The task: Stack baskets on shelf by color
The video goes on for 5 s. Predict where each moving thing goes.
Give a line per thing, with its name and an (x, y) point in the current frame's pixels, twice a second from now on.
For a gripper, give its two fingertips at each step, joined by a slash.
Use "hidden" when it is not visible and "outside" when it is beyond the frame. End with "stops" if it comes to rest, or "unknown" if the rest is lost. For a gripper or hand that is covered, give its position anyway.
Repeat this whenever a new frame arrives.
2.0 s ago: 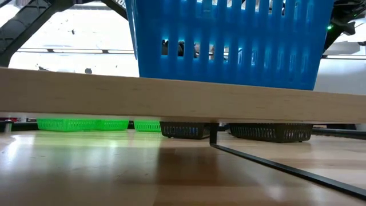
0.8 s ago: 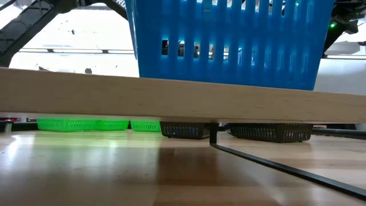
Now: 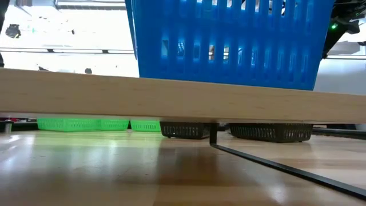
blue slotted basket: (229, 33) (229, 33) (229, 33) (229, 33) (222, 33) (209, 32) (203, 32) (203, 32) (203, 32) (203, 32) (237, 35)
blue slotted basket: (180, 45) (183, 27) (186, 9) (184, 15) (198, 21) (205, 25) (203, 26) (203, 26) (203, 29) (203, 29) (236, 32)

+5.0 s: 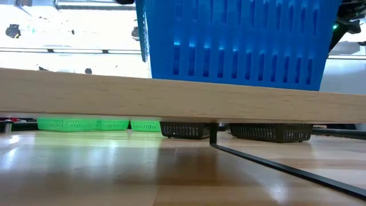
left gripper: outside outside outside outside (156, 72)/(164, 70) (156, 74)/(164, 72) (153, 87)/(162, 85) (146, 105)/(157, 104) (143, 110)/(154, 109) (140, 115)/(150, 114) (140, 116)/(147, 116)

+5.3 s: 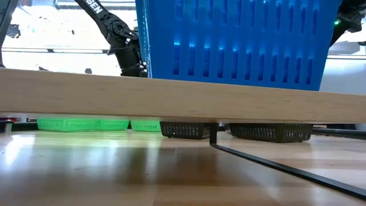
green slotted basket: (150, 123) (149, 123) hidden hidden (110, 64) (69, 39) (57, 31) (57, 30) (60, 30) (64, 31) (61, 36)
left gripper: (141, 117)/(145, 117) (141, 117)/(144, 116) (150, 98)/(153, 98) (152, 77)/(154, 76) (113, 44)/(117, 43) outside outside outside outside outside outside

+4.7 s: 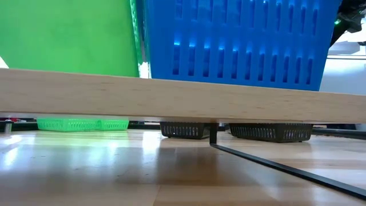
green slotted basket: (66, 31) (57, 39) (57, 39) (57, 39) (57, 39) (58, 38) (60, 35) stops

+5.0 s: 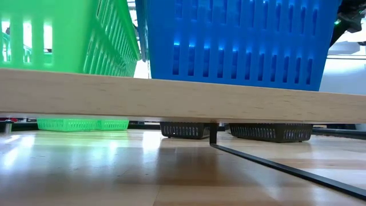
green slotted basket: (67, 121) (67, 121) (69, 119) (74, 115) (89, 77) (109, 26) hidden (94, 0) (82, 0) (74, 2) (66, 7)
left gripper: outside outside (71, 109)/(80, 109) (75, 101)/(80, 101) (90, 59)/(93, 59) (109, 3)/(112, 3) outside outside outside outside outside

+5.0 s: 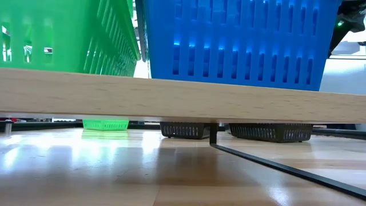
green slotted basket: (66, 7) (65, 15) (63, 23) (61, 28) stops
green slotted basket: (106, 122) (106, 122) (106, 122) (106, 122) (106, 122) (106, 122) (106, 122) (106, 122) (106, 122) (110, 93) (113, 64)
left gripper: outside outside outside outside outside outside (124, 80)/(132, 82) (114, 97)/(121, 98) (104, 114)/(110, 114) outside outside

